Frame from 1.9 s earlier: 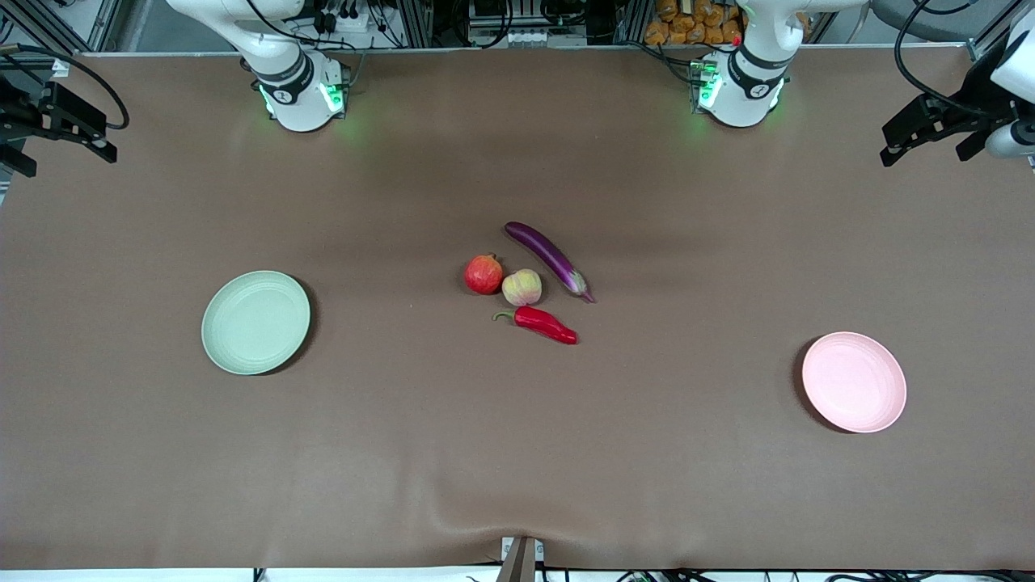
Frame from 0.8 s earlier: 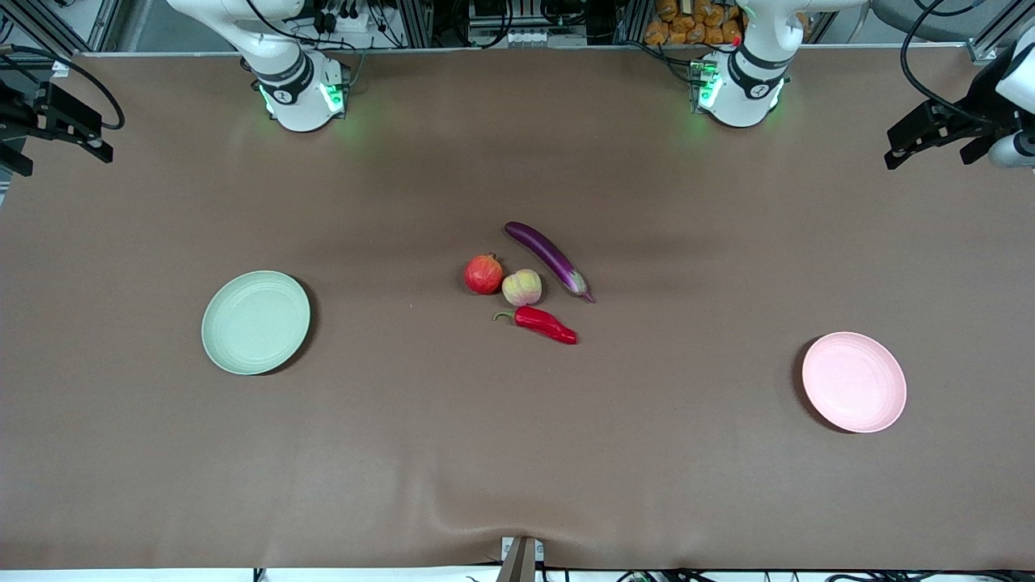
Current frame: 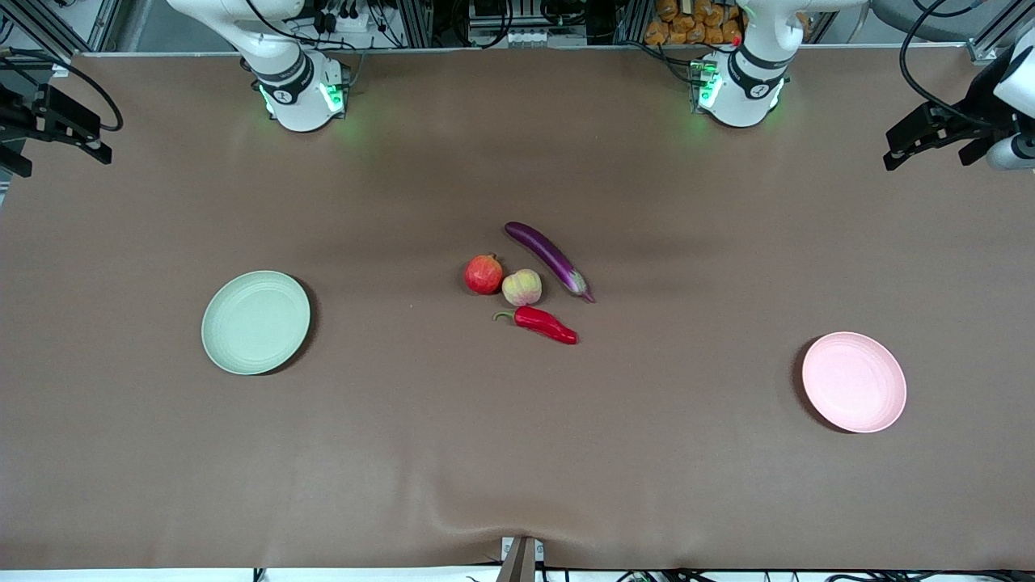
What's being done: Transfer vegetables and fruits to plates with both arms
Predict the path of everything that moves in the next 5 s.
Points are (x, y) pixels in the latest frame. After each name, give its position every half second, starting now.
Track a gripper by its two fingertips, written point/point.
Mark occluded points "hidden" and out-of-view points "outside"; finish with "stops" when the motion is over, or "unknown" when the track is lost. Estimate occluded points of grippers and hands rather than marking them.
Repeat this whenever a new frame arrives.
robot's left gripper: (891, 165)/(961, 159) (891, 165)/(960, 159) (889, 165)/(959, 160) (889, 166)/(958, 160) (868, 184)/(935, 180) (774, 261)/(830, 254) (646, 289)/(690, 270) (581, 287)/(616, 262) (564, 281)/(595, 255) (549, 271)/(578, 246) (552, 266)/(565, 255)
robot's right gripper: (34, 170)/(108, 158) (34, 171)/(108, 159) (31, 172)/(104, 160) (31, 172)/(104, 160) (29, 171)/(102, 160) (29, 172)/(102, 160) (29, 172)/(102, 160) (35, 173)/(107, 161) (60, 192)/(128, 179) (80, 209)/(146, 195) (100, 251)/(161, 240)

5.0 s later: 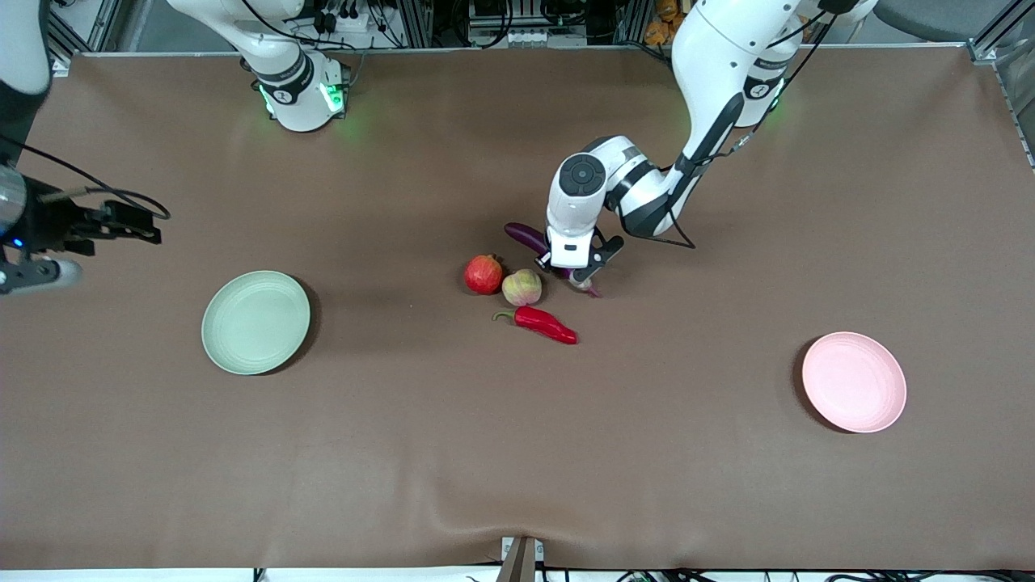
purple eggplant: (551, 257) (575, 273) (697, 313) (822, 329) (870, 356) (871, 362) stops
red pomegranate: (484, 273) (484, 273) (484, 273) (484, 273) (484, 273) (484, 273) (484, 273) (484, 273) (484, 273) (483, 272) (449, 281)
robot's left gripper: (550, 267)/(566, 254) (570, 282)/(581, 272) (695, 326)/(709, 317) (826, 340)/(842, 336) (869, 364)/(886, 362) (867, 381)/(883, 379) (865, 385)/(907, 380) (782, 381)/(823, 366) (668, 366)/(704, 339) (589, 348)/(619, 316) (551, 344)/(575, 310)
robot's right gripper: (96, 248)/(157, 237) (145, 257)/(202, 253) (227, 245)/(279, 252) (368, 244)/(417, 261) (463, 246)/(506, 266) (463, 257)/(502, 278) (455, 265)/(490, 287) (453, 265)/(487, 287) (458, 260)/(493, 281) (466, 260)/(493, 276) (466, 265)/(491, 279)

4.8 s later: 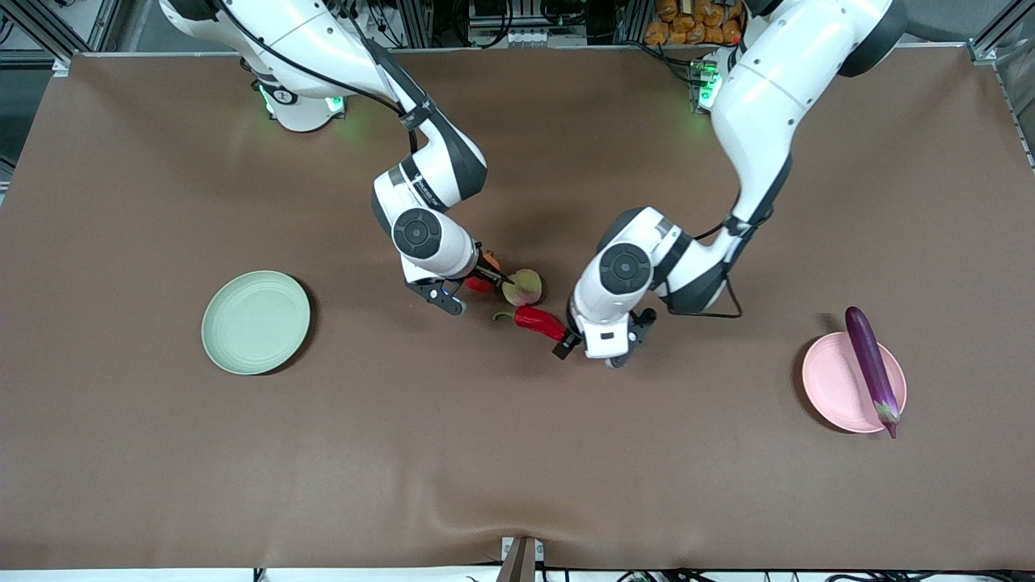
red pomegranate: (482, 272) (398, 297) (314, 321) (248, 331) (240, 317) (250, 307) stops
red chili pepper: (542, 325) (548, 332) (554, 340) (593, 358) (698, 375) (804, 378) (833, 377) (853, 377) stops
robot's left gripper: (564, 348)/(589, 314) (537, 334)/(559, 301) (534, 334)/(548, 312) (582, 368)/(589, 355) (692, 387)/(701, 375) (797, 388)/(809, 379) (842, 382)/(856, 377) (850, 380)/(867, 376) (850, 385)/(892, 372) (876, 386)/(922, 373) (909, 342)/(965, 330)
robot's right gripper: (468, 261)/(493, 275) (443, 275)/(470, 290) (316, 320)/(348, 328) (221, 330)/(253, 332) (222, 313)/(251, 313) (218, 309)/(258, 307) (258, 299)/(299, 308) (424, 271)/(463, 294) (502, 258)/(536, 283) (515, 267)/(547, 291) (508, 284)/(531, 301)

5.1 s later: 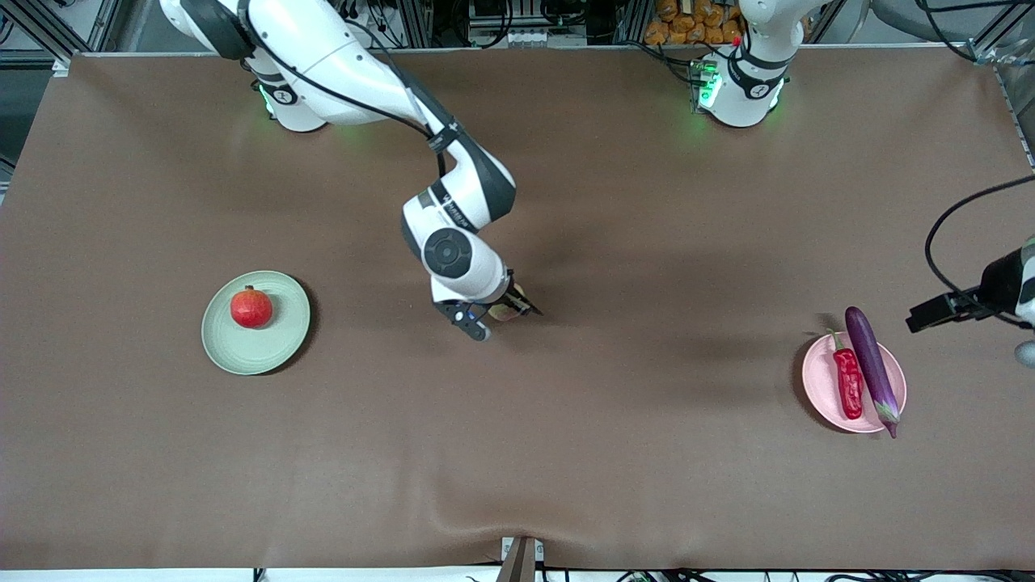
yellow-pink peach: (503, 302) (375, 339) (278, 356) (267, 352) stops
robot's left gripper: (915, 329)/(974, 316) (937, 273)/(1007, 263) (909, 222)/(984, 215) (877, 198)/(946, 192) (884, 172)/(954, 166) (890, 166)/(961, 160) (896, 149)/(968, 142) stops
robot's right gripper: (500, 288)/(523, 305) (390, 319)/(419, 333) (271, 349)/(303, 353) (248, 351)/(278, 351) (248, 342)/(278, 343) (246, 334)/(286, 336) (168, 315)/(216, 313) (85, 242)/(147, 235) (113, 173)/(184, 170) (77, 173)/(147, 173) (44, 175)/(116, 165)

